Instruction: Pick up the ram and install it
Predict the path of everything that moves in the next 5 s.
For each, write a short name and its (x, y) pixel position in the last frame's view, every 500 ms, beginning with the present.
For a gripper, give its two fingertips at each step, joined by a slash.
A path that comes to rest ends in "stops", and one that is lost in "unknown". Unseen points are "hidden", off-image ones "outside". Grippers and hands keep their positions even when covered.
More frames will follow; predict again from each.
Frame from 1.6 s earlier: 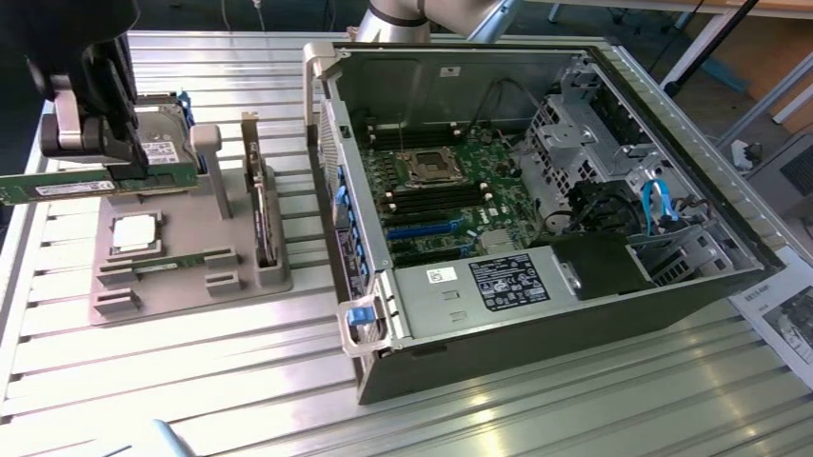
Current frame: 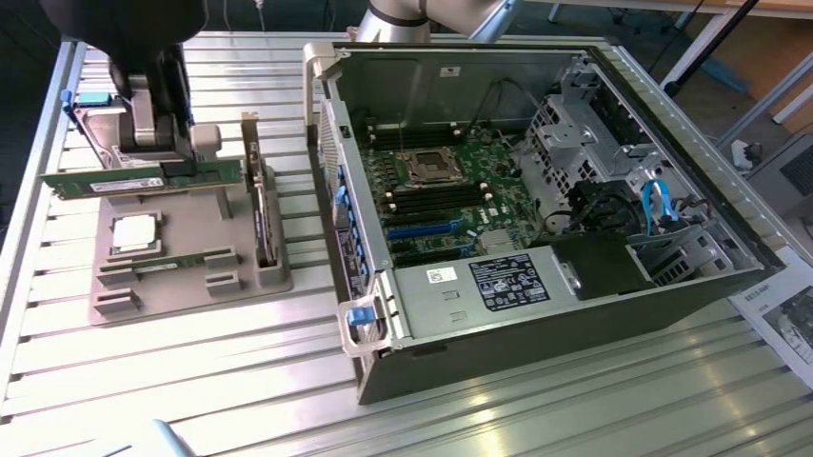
green RAM stick: (145, 179) (162, 178) (180, 177) (198, 176) (217, 175) (236, 174) (255, 172) (275, 171) (297, 170) (315, 169) (331, 168)
gripper: (139, 175)/(139, 176) (155, 175)/(154, 177) (168, 176)/(167, 177) (179, 177)/(179, 178) (190, 178)/(189, 179) (201, 178)/(200, 180) (221, 180)/(220, 181) (243, 181)/(242, 183) (264, 183)/(264, 184) (281, 184)/(280, 185) (298, 185)/(298, 186)

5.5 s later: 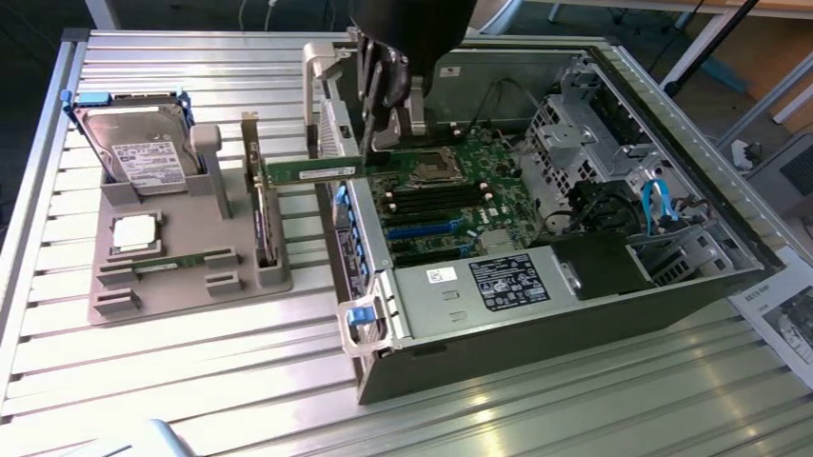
green RAM stick: (346, 168) (365, 166) (384, 165) (400, 163) (413, 162) (426, 162) (438, 161) (452, 160) (467, 159) (481, 159) (494, 158)
gripper: (311, 186)/(311, 187) (323, 186)/(322, 188) (343, 188)/(343, 189) (360, 189)/(360, 190) (375, 190)/(375, 191) (388, 191)/(388, 192) (400, 191)/(400, 193) (416, 192)/(416, 194) (435, 193)/(435, 195) (451, 194)/(451, 196) (466, 195)/(466, 197)

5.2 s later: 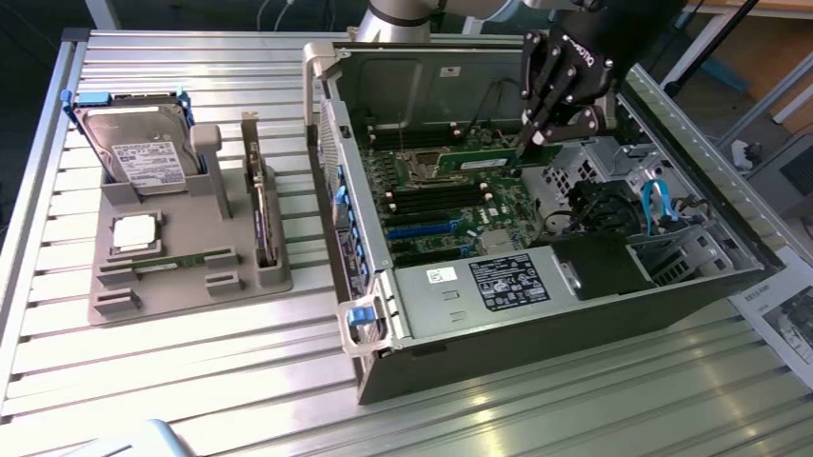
green RAM stick: (499, 157) (510, 157) (515, 156) (514, 155) (514, 154) (511, 151) (509, 147) (506, 143) (503, 139) (501, 134) (499, 131)
gripper: (471, 196)/(472, 197) (485, 196)/(485, 198) (495, 197)/(495, 198) (496, 197)/(496, 198) (495, 196)/(496, 197) (494, 193)/(495, 194) (493, 190)/(494, 191) (492, 184)/(492, 185) (490, 180)/(491, 181) (489, 177)/(490, 178) (488, 173)/(488, 174)

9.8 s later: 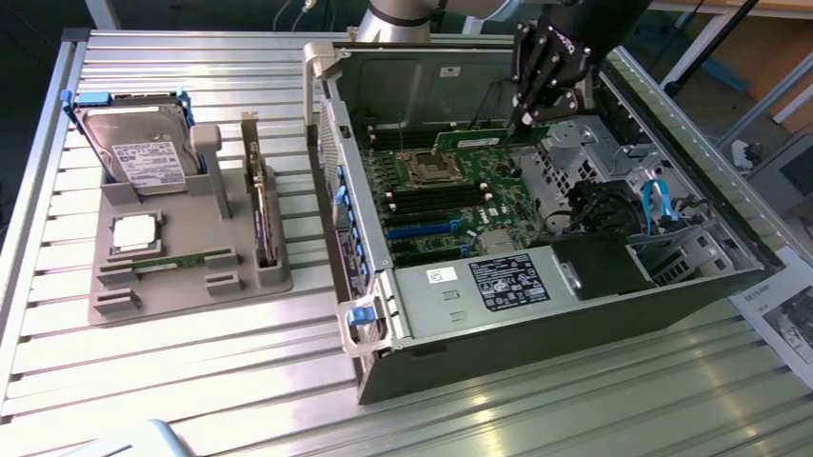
green RAM stick: (492, 137) (492, 137) (491, 136) (488, 132) (486, 129) (483, 126) (481, 123) (480, 123) stops

